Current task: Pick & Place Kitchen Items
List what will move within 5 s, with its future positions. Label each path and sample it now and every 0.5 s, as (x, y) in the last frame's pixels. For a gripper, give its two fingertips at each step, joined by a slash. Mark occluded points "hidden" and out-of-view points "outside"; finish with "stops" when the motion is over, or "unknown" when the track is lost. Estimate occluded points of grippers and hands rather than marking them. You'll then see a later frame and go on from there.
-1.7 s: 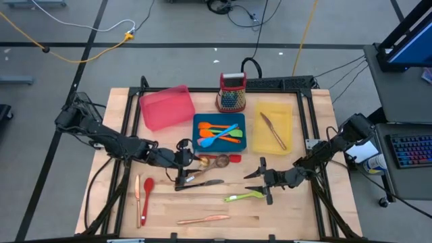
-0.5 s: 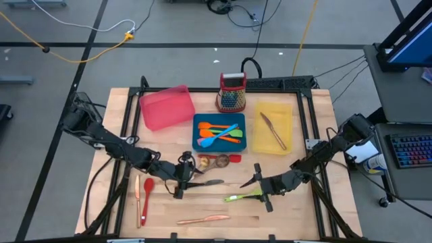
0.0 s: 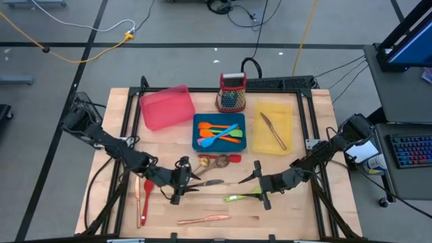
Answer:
robot's left gripper: (201, 180)/(199, 190) (200, 182)/(198, 192) (200, 180)/(199, 190) (202, 175)/(201, 185) (204, 171)/(203, 182) (207, 177)/(205, 187) (207, 177)/(205, 187) (207, 177)/(205, 187) (207, 179)/(205, 189) stops
robot's right gripper: (241, 195)/(238, 184) (239, 189)/(237, 177) (237, 185)/(236, 173) stops

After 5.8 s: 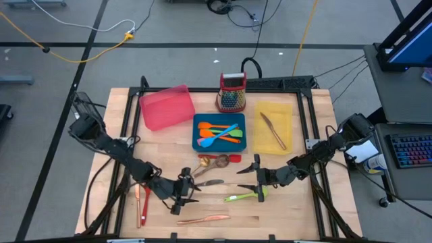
robot's left gripper: (201, 192)/(199, 202) (203, 196)/(200, 206) (203, 196)/(200, 206) (200, 188)/(198, 198) (195, 184)/(195, 191) (195, 185)/(195, 187) (200, 185)/(200, 185) (200, 185)/(200, 186) (200, 184)/(200, 188) stops

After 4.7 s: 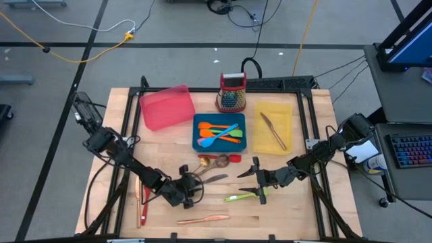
robot's left gripper: (199, 184)/(200, 189) (199, 184)/(201, 191) (199, 184)/(200, 191) (199, 183)/(201, 190) (199, 183)/(201, 190) (200, 183)/(201, 190) (202, 183)/(203, 190) (209, 182)/(210, 190) (214, 181)/(214, 188) (218, 179)/(217, 186) (218, 179)/(218, 186)

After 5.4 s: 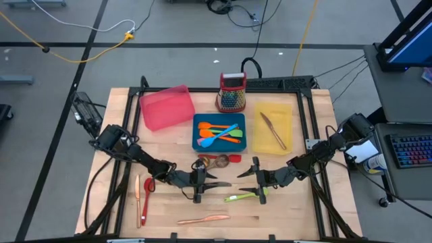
robot's left gripper: (218, 179)/(218, 186) (218, 179)/(218, 186) (218, 179)/(218, 186) (219, 178)/(218, 186) (219, 180)/(218, 188) (217, 180)/(216, 188) (212, 180)/(212, 187) (210, 179)/(210, 187) (209, 179)/(209, 186) (207, 180)/(207, 188) (208, 184)/(207, 192)

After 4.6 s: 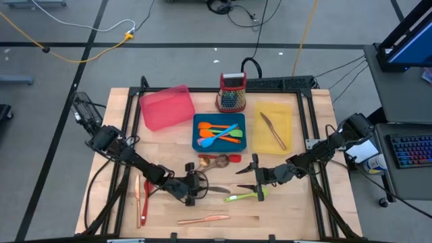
robot's right gripper: (237, 185)/(236, 174) (237, 185)/(236, 174) (237, 185)/(236, 174) (237, 185)/(236, 174) (237, 185)/(236, 174) (237, 185)/(236, 174) (234, 186)/(234, 176) (226, 189)/(226, 179) (227, 189)/(227, 180) (226, 184)/(226, 181) (226, 184)/(226, 181)

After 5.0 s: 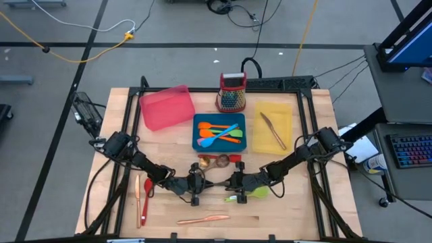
dark metal table knife: (213, 184) (213, 184) (213, 184) (213, 184) (213, 184) (215, 182) (223, 172) (252, 150) (266, 137) (273, 133) (271, 134)
robot's left gripper: (213, 185)/(213, 187) (213, 185)/(213, 187) (213, 182)/(213, 188) (212, 182)/(212, 188) (215, 180)/(215, 186) (214, 174)/(214, 181) (212, 172)/(212, 179) stops
robot's right gripper: (226, 184)/(226, 181) (225, 185)/(225, 181) (225, 185)/(225, 181) (224, 185)/(224, 181) (224, 185)/(224, 181) (225, 183)/(225, 180) (236, 174)/(236, 170) (255, 152)/(256, 149) (274, 138)/(276, 136) (280, 139)/(283, 137) (274, 141)/(277, 140)

